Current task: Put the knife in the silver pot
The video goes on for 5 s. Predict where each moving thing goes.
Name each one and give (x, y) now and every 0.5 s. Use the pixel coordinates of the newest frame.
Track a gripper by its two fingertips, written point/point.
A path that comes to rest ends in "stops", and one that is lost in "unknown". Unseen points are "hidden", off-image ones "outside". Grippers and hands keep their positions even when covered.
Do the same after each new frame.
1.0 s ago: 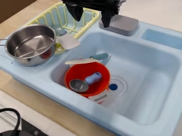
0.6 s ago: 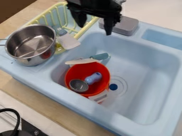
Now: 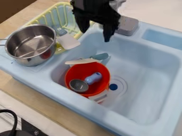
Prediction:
toy knife with teal handle: (88, 59) (88, 59) (88, 59) (88, 59) (85, 58) (81, 56) (84, 55) (84, 58) (68, 49) (53, 41) (35, 38)
black robot gripper: (84, 33)/(107, 42) (84, 42)/(106, 52) (86, 52)/(107, 62) (92, 56)/(109, 66) (93, 52)/(102, 58) (89, 47)/(96, 51) (92, 45)/(100, 48) (91, 43)/(100, 46) (75, 33)/(84, 36) (58, 23)/(67, 25) (37, 20)/(47, 22)

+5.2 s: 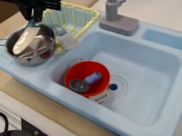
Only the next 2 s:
toy knife with teal handle: (27, 37) (38, 49) (40, 52) stops
black robot gripper: (28, 20)/(38, 22) (26, 22)/(44, 24) (23, 18)/(50, 21) (46, 23)/(75, 29) (80, 35)/(107, 46)

